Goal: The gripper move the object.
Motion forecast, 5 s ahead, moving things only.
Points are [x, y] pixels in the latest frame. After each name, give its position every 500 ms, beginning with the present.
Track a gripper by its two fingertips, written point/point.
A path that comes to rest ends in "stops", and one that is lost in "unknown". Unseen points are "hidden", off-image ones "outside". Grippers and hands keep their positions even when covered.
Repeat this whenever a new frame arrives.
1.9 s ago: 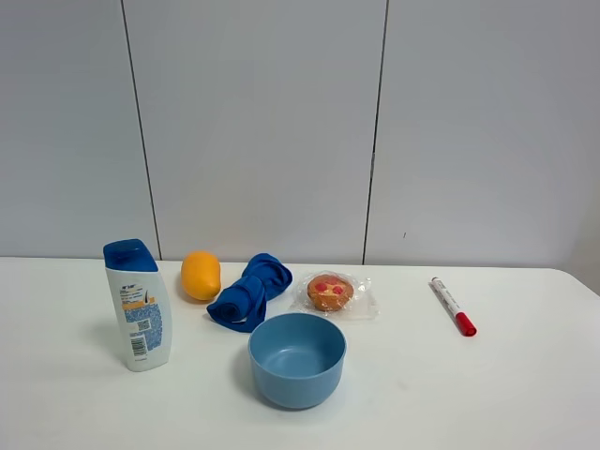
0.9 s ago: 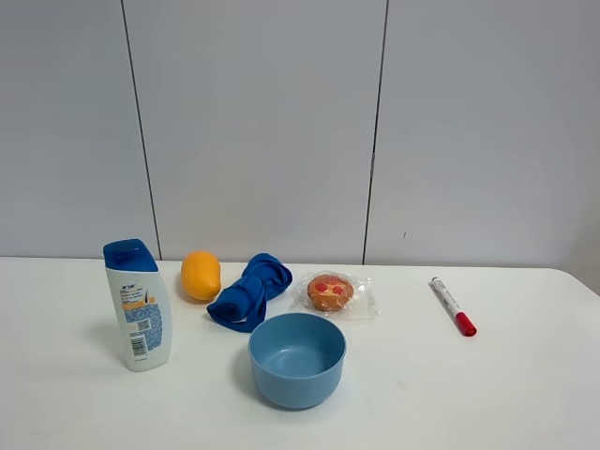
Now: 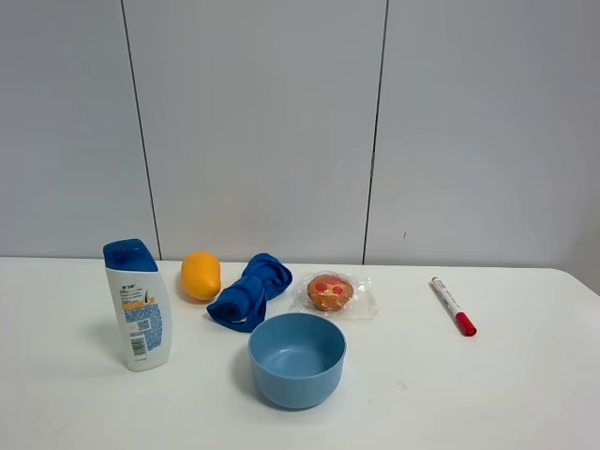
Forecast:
black robot gripper: outside [39, 188]/[2, 188] [124, 220]/[64, 214] [134, 279]/[65, 261] [143, 337]/[66, 307] [162, 330]/[87, 302] [176, 324]/[104, 297] [186, 319]/[117, 294] [194, 315]/[128, 292] [194, 315]/[132, 293] [168, 330]/[159, 304]

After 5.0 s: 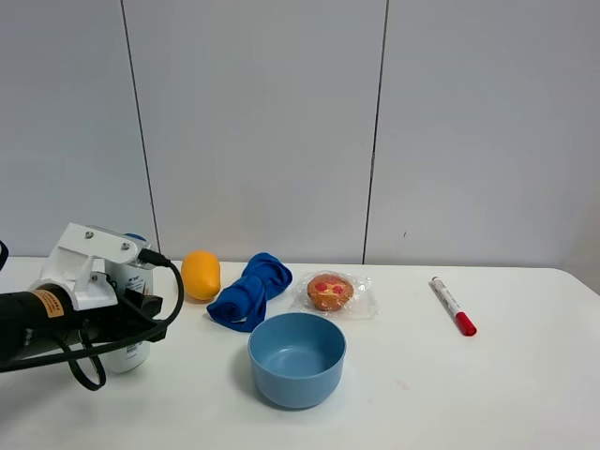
white shampoo bottle with blue cap: [127, 304] [125, 236] [179, 161] [274, 128] [341, 158] [408, 189] [420, 224] [418, 259] [417, 290] [424, 290] [411, 288]
black robot gripper: [166, 331]/[161, 305] [165, 253]/[153, 240] [222, 163]/[211, 175] [325, 115]/[315, 143] [396, 158]/[380, 169] [467, 202]/[446, 196] [472, 255]/[452, 233] [469, 290]/[450, 266] [465, 322]/[447, 295] [469, 328]/[454, 297] [450, 323]/[439, 295]

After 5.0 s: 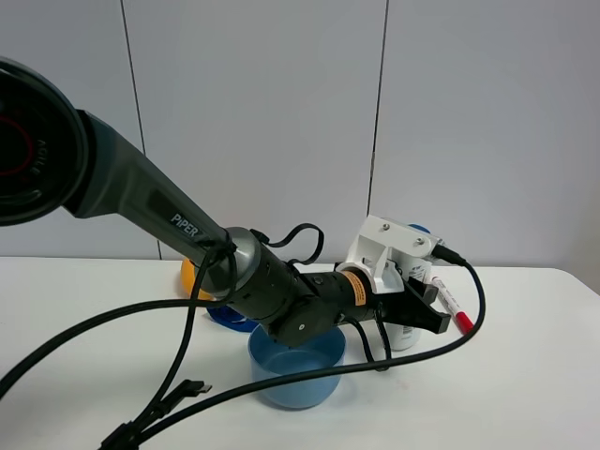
black robot gripper: [448, 323]/[437, 294] [449, 326]/[437, 297] [450, 320]/[462, 295] [454, 291]/[469, 270] [429, 220]/[444, 188] [392, 140]/[404, 94] [221, 95]/[216, 52] [84, 60]/[66, 19] outside outside outside

